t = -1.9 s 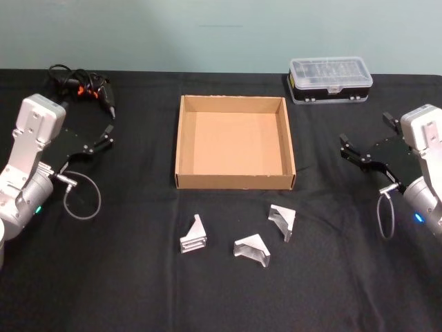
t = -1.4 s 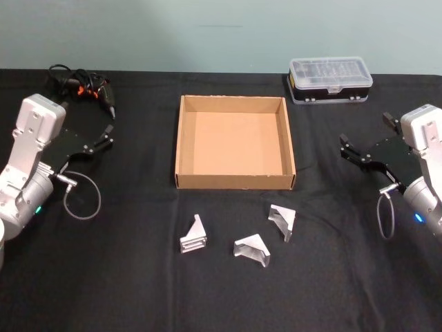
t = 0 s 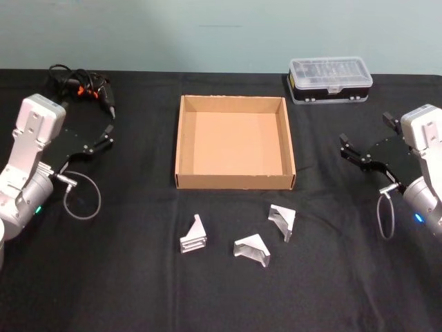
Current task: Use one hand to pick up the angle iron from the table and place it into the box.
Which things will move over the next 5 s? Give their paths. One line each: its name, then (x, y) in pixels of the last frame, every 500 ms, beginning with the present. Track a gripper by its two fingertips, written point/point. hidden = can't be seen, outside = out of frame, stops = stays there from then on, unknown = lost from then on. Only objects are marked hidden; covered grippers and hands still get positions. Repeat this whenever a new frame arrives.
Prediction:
silver angle bracket: (282, 221) (282, 221) (282, 221) (282, 221) (282, 221) (282, 221) (282, 220) (277, 189) (270, 151) (260, 114) (243, 94)
robot's right gripper: (344, 138)/(384, 117) (330, 141)/(368, 116) (301, 211)/(322, 174) (287, 241)/(303, 202) (278, 241)/(293, 203) (273, 243)/(288, 206) (275, 237)/(286, 211) (277, 234)/(285, 214) (269, 192)/(279, 172) (252, 120)/(265, 103) (231, 106)/(244, 91)

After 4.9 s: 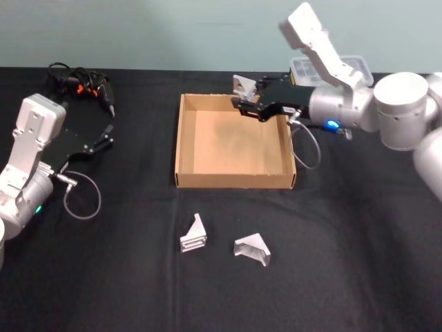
silver angle bracket: (244, 90) (235, 113) (237, 125) (239, 136) stops
silver angle bracket: (253, 249) (253, 249) (253, 249) (253, 249) (253, 249) (253, 249) (253, 249) (252, 248) (247, 242) (242, 237) (242, 237)
robot's right gripper: (235, 102)/(249, 87) (227, 124)/(239, 109) (224, 128)/(236, 113) (221, 133)/(241, 107) (220, 129)/(242, 101) (232, 158)/(245, 120) (263, 249)/(260, 202) (267, 279)/(260, 233) (257, 266)/(252, 222) (252, 262)/(249, 218) (245, 256)/(244, 214)

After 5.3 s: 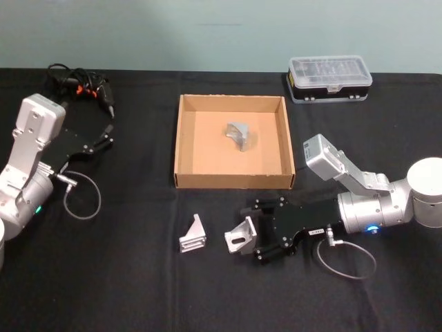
silver angle bracket: (242, 237) (239, 220) (237, 204) (238, 183) (257, 142) (264, 149) (262, 154) (260, 160) stops
robot's right gripper: (245, 255)/(244, 216) (244, 246)/(244, 224) (244, 243)/(243, 223) (239, 184)/(242, 165) (257, 147)/(263, 131) (264, 152)/(271, 139) (260, 157)/(268, 144) (258, 161)/(270, 140) (257, 164)/(272, 137) (251, 158)/(265, 129) (236, 171)/(245, 135)

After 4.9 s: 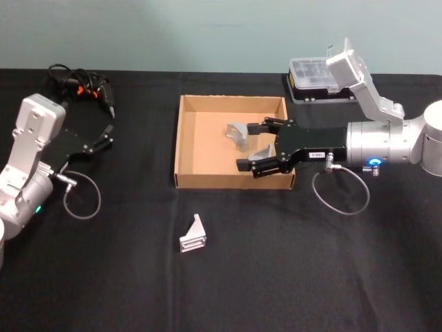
ribbed silver angle bracket: (194, 236) (194, 236) (194, 236) (194, 236) (194, 236) (194, 236) (192, 236) (190, 237) (187, 223) (184, 189) (185, 163)
robot's right gripper: (240, 165)/(250, 130) (224, 198)/(228, 158) (209, 226)/(210, 185) (198, 244)/(198, 202) (190, 252)/(191, 210) (189, 253)/(190, 211) (188, 249)/(189, 215) (188, 243)/(189, 220) (186, 233)/(187, 210) (183, 194)/(185, 171) (184, 162)/(189, 141)

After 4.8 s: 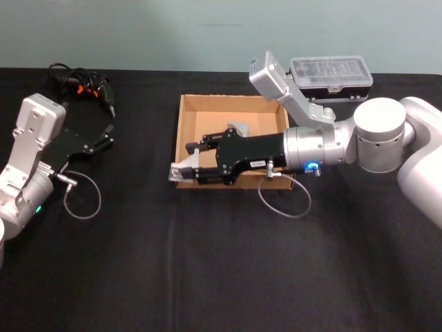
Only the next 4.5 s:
ribbed silver angle bracket: (186, 169) (185, 153) (186, 140) (197, 137) (205, 142) stops
robot's right gripper: (184, 173)/(189, 152) (183, 154)/(188, 134) (182, 142)/(190, 123) (194, 140)/(204, 122) (201, 146)/(211, 128) (199, 149)/(213, 124) (197, 153)/(215, 120) (201, 152)/(216, 115) (249, 165)/(266, 127) (256, 166)/(274, 128)

